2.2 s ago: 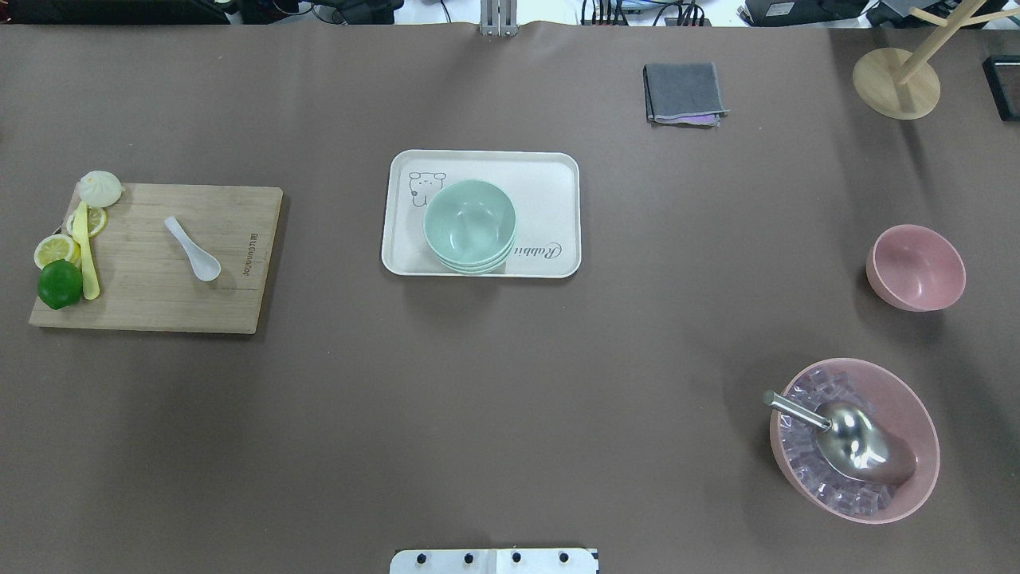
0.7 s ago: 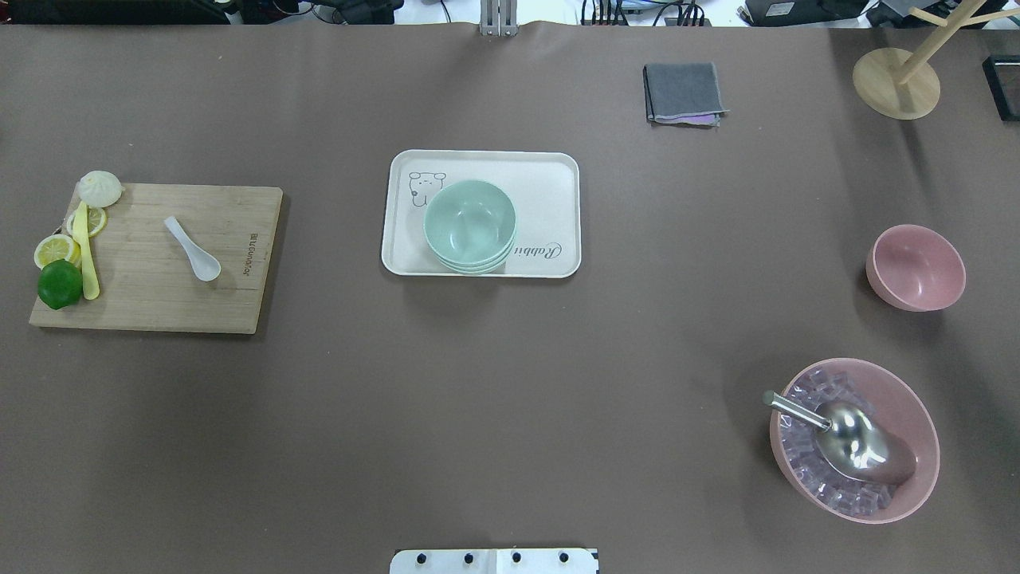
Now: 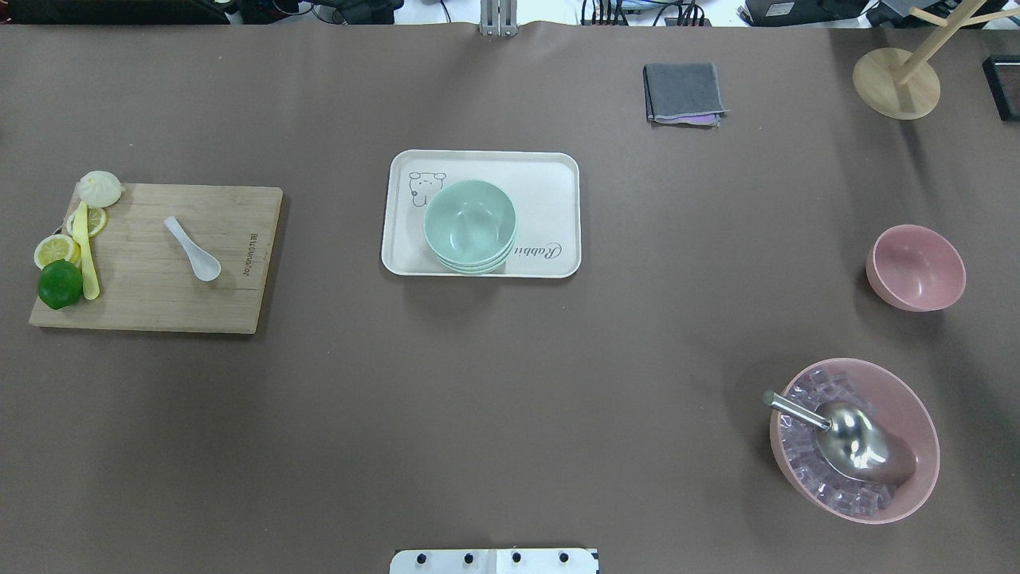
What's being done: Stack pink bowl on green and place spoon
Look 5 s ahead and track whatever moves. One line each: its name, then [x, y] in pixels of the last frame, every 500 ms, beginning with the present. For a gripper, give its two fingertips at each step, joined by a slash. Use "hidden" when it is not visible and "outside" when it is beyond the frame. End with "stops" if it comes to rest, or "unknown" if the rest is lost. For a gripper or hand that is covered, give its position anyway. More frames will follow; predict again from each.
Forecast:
small pink bowl: [916, 268] [916, 268] [916, 268] [916, 268] [916, 268] [916, 268] [903, 268] [755, 190] [529, 169] [455, 179] [458, 198]
robot's left gripper: outside outside outside outside outside outside outside [13, 182]/[76, 185] [128, 207]/[188, 202] [149, 218]/[209, 211] [157, 243]/[216, 228]
robot's right gripper: outside outside [1018, 238]/outside [988, 247]/outside [953, 257]/[1000, 249] [940, 270]/[968, 266] [936, 268]/[938, 268] [804, 198]/[807, 199] [576, 189]/[579, 190] [491, 204]/[494, 205] [488, 205]/[492, 207]

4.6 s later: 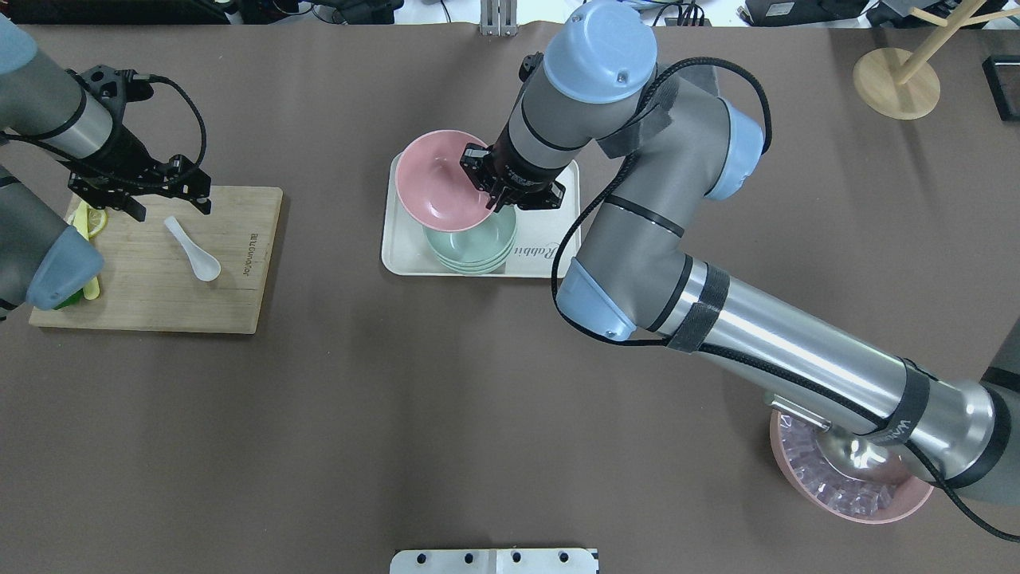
small pink bowl: [446, 180] [460, 200] [469, 214] stops
white soup spoon: [194, 250] [194, 250] [192, 255] [203, 256] [266, 218] [371, 178] [434, 189] [451, 198] [476, 214] [499, 230] [499, 230]
robot's left gripper: [151, 221]/[211, 214] [157, 245]/[215, 229] [154, 250]/[201, 236] [184, 242]/[193, 239] [257, 197]/[260, 195] [367, 143]/[370, 140] [425, 158]/[429, 156] [442, 168]/[446, 166] [428, 170]/[464, 152] [321, 159]/[375, 134] [82, 177]/[137, 176]
robot's right gripper: [489, 204]/[492, 205] [487, 205]/[492, 208] [468, 176]/[511, 201] [495, 146]/[552, 182] [563, 142]/[619, 177] [669, 152]/[725, 179] [715, 166]/[771, 187] [723, 172]/[779, 193] [725, 172]/[781, 193] [753, 166]/[810, 184] [883, 174]/[940, 177]

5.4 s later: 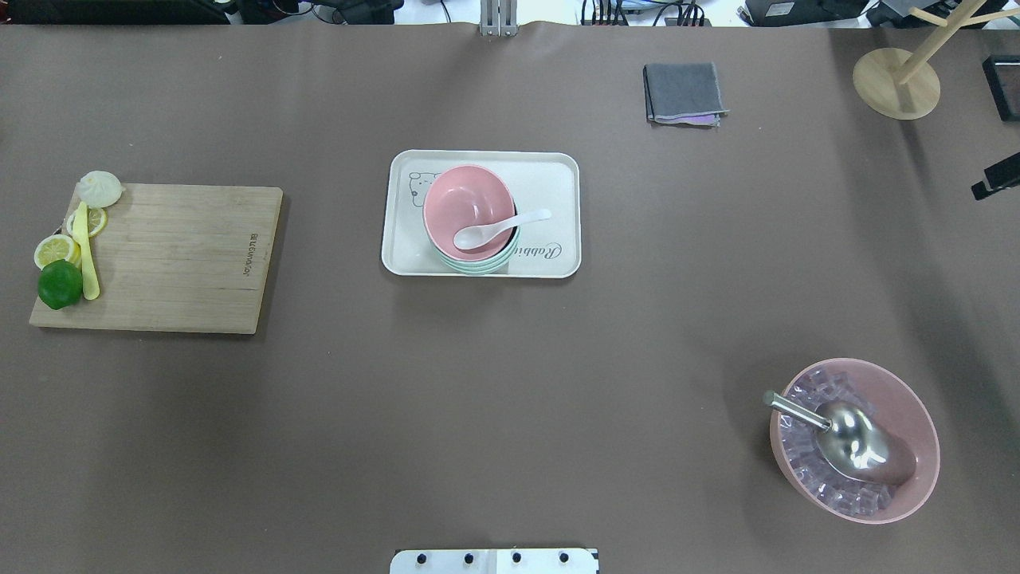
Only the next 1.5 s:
robot's right gripper: [983, 196]/outside outside stops

